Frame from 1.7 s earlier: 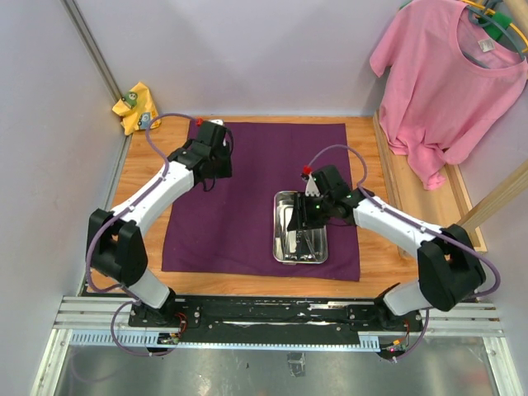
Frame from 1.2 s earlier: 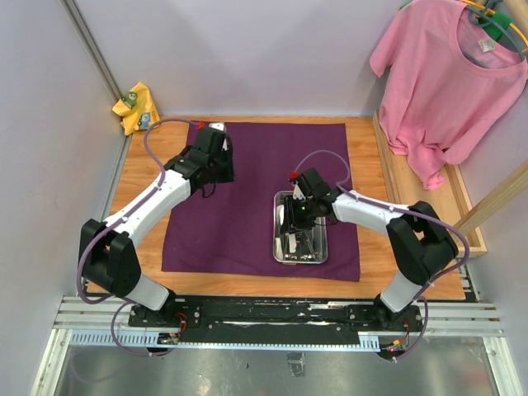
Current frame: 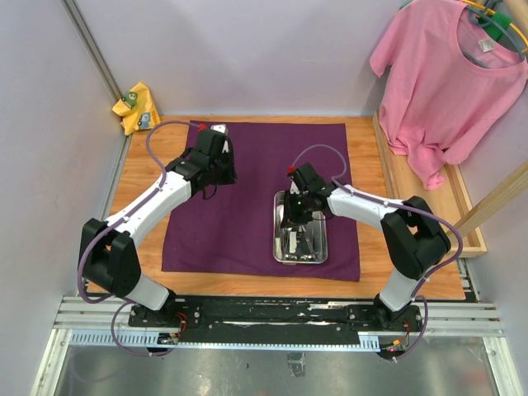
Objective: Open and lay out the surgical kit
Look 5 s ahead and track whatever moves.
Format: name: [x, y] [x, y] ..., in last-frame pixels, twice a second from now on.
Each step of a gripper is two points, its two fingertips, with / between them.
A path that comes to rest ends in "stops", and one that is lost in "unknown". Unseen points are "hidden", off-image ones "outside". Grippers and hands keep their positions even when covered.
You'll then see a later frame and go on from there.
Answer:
slim steel tweezers: [283, 238] [282, 239] [283, 240] [283, 239] [282, 234] [282, 225] [284, 212] [285, 205] hidden hidden hidden
robot's left gripper: [227, 177]/[236, 176] [227, 178]/[236, 178] [228, 178]/[237, 178] [230, 178]/[239, 177] [231, 176]/[239, 176] [233, 189]/[241, 189] [251, 200]/[262, 202] [271, 213]/[284, 217] [274, 214]/[286, 219] [274, 214]/[279, 216] [275, 216]/[276, 216]
robot's right gripper: [281, 227]/[285, 227] [276, 228]/[280, 228] [277, 231]/[281, 230] [280, 230]/[280, 230] [276, 219]/[277, 219] [283, 208]/[283, 208] [289, 197]/[289, 197] [292, 189]/[292, 189] [290, 189]/[290, 189] [288, 189]/[288, 189] [280, 187]/[288, 193]

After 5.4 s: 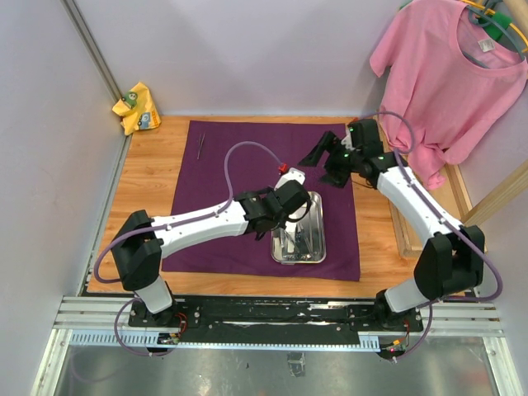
robot's left gripper: [277, 213]/[277, 214] [252, 181]/[253, 181] [223, 155]/[223, 155] [213, 151]/[214, 151] [212, 156]/[213, 156] [210, 157]/[214, 157] [209, 155]/[213, 155] [210, 127]/[218, 126] [221, 163]/[230, 163] stops
robot's right gripper: [299, 165]/[317, 180] [318, 159]/[336, 174] [317, 178]/[336, 189] [314, 180]/[332, 191] [312, 179]/[331, 190] [311, 179]/[330, 190] [311, 180]/[329, 190] [294, 210]/[310, 212] [280, 222]/[289, 222] [276, 218]/[281, 219] [277, 219]/[281, 220]

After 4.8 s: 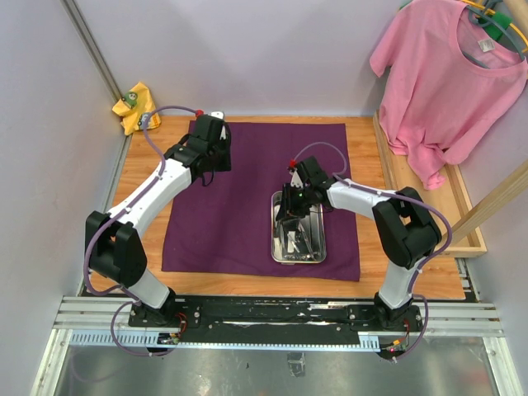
long steel tweezers: [290, 239] [290, 239] [288, 235] [284, 227] [293, 215] hidden hidden hidden hidden hidden hidden
robot's left gripper: [221, 164]/[230, 163] [222, 164]/[230, 164] [223, 165]/[231, 164] [226, 166]/[234, 165] [246, 175]/[261, 177] [277, 208]/[293, 217] [278, 212]/[292, 221] [281, 210]/[292, 218] [283, 213]/[288, 216] [282, 214]/[283, 214] [281, 213]/[281, 213]
robot's right gripper: [277, 219]/[281, 220] [278, 221]/[281, 221] [279, 222]/[280, 222] [279, 209]/[279, 209] [293, 194]/[294, 194] [292, 185]/[292, 185] [291, 184]/[292, 185] [291, 185]/[291, 185] [291, 185]/[291, 185] [290, 187]/[292, 188] [297, 167]/[309, 179]

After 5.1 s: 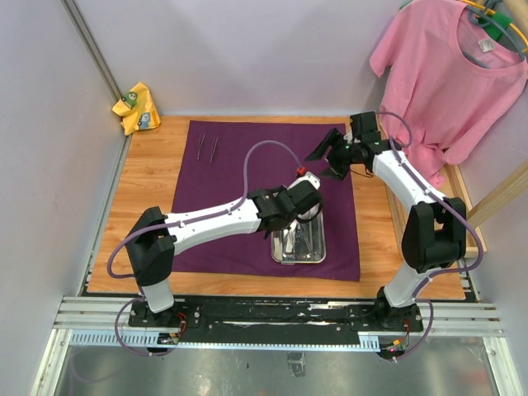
robot's left gripper: [280, 212]/[280, 212] [248, 168]/[248, 168] [226, 164]/[227, 164] [227, 156]/[227, 156] [225, 157]/[225, 157] [222, 161]/[223, 161] [220, 162]/[225, 162] [219, 136]/[228, 135] [219, 137]/[247, 136] [212, 167]/[240, 165] [218, 190]/[244, 189]
robot's right gripper: [306, 160]/[319, 174] [325, 165]/[340, 177] [325, 194]/[342, 201] [321, 202]/[339, 208] [320, 204]/[338, 210] [320, 204]/[338, 210] [319, 205]/[337, 211] [321, 197]/[343, 204] [317, 200]/[337, 205] [301, 219]/[312, 219] [301, 227]/[311, 226]

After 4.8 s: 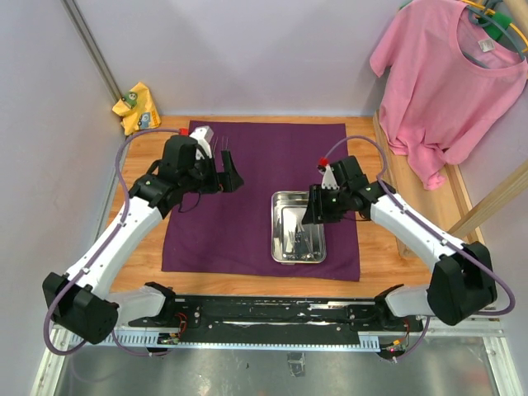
short steel tweezers: [290, 242] [290, 242] [290, 242] [290, 242] [290, 242] hidden hidden hidden hidden hidden [261, 157]
robot's left gripper: [217, 183]/[243, 181] [222, 187]/[246, 186] [224, 201]/[248, 200] [224, 201]/[247, 200] [223, 201]/[247, 200] [222, 201]/[246, 199] [215, 196]/[240, 195] [209, 193]/[234, 192] stops
robot's right gripper: [303, 222]/[312, 222] [291, 223]/[299, 222] [288, 241]/[294, 239] [293, 248]/[298, 246] [295, 246]/[296, 246] [295, 239]/[296, 239] [274, 185]/[275, 185] [250, 165]/[250, 165] [255, 158]/[256, 158] [262, 163]/[262, 163] [263, 165]/[264, 165]

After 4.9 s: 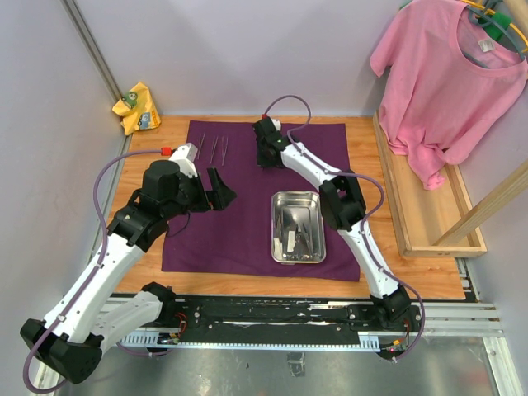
robot's right gripper: [263, 165]/[264, 165] [261, 164]/[265, 164] [260, 159]/[266, 160] [298, 159]/[311, 158] [316, 216]/[344, 212] [309, 218]/[336, 213] [299, 224]/[310, 222] [281, 222]/[289, 221] [277, 223]/[284, 223] [276, 226]/[282, 226] [277, 227]/[279, 227]

